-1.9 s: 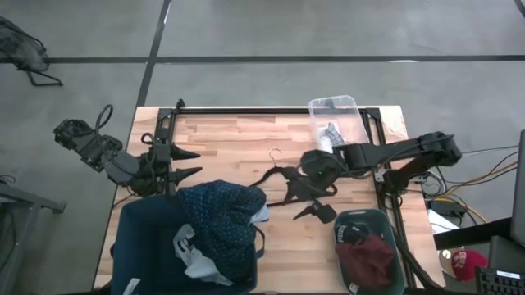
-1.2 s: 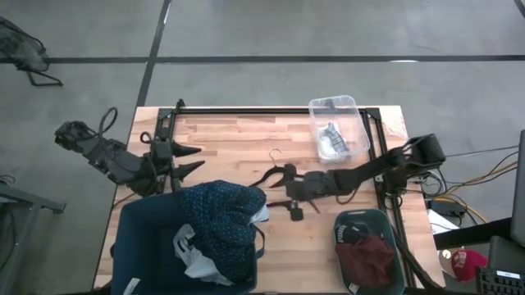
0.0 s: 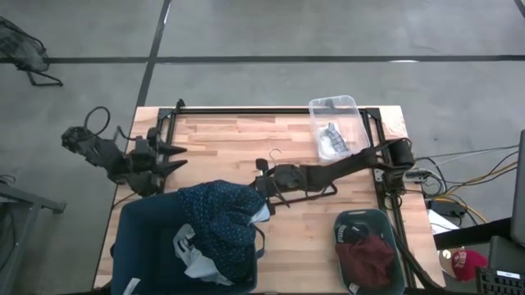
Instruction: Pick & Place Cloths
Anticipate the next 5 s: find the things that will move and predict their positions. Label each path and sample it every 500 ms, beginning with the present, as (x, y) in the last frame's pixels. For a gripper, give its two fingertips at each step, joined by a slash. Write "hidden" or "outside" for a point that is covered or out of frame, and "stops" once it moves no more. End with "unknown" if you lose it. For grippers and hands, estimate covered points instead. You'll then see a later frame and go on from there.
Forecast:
robot's left gripper: (191, 151)/(192, 162) (182, 145)/(184, 155) (183, 145)/(185, 154) (181, 151)/(181, 161) (185, 147)/(188, 154) (195, 164)/(197, 173) (201, 171)/(202, 181) stops
robot's right gripper: (241, 191)/(241, 190) (242, 180)/(242, 180) (238, 193)/(238, 193) (234, 221)/(234, 221) (228, 260)/(228, 260) (231, 271)/(231, 271) (231, 258)/(231, 258) (243, 249)/(243, 249) (245, 232)/(244, 231) (224, 223)/(215, 208) (235, 233)/(221, 214)

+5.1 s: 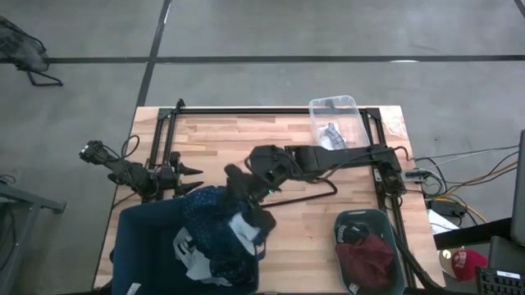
robot's right gripper: (229, 228)/(219, 209) (254, 227)/(249, 214) (261, 225)/(255, 213) (272, 218)/(265, 207) (283, 216)/(278, 208) (282, 200)/(279, 195) (282, 199)/(282, 198) (269, 200)/(269, 200) (265, 195)/(265, 195) (269, 192)/(269, 192) (269, 196)/(269, 196)

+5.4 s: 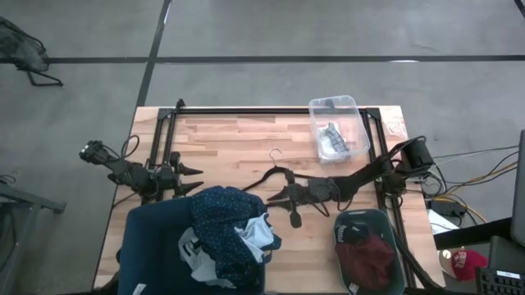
navy patterned garment: (233, 231) (233, 231) (233, 231) (234, 229) (233, 230) (232, 237) (229, 252) (223, 258) stops
robot's right gripper: (267, 201)/(267, 200) (262, 212)/(261, 200) (258, 208)/(258, 195) (256, 193)/(256, 193) (247, 200)/(247, 200) (230, 221)/(230, 221) (220, 256)/(220, 256) (242, 254)/(233, 246) (255, 257)/(244, 247) (255, 228)/(253, 226) (288, 182)/(288, 182)

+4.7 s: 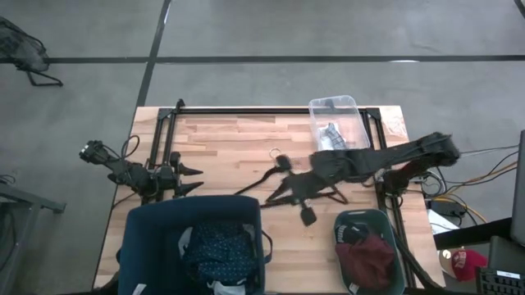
robot's right gripper: (265, 206)/(264, 206) (301, 169)/(301, 168) (316, 160)/(316, 160) (321, 162)/(321, 162) (323, 160)/(323, 160) stops

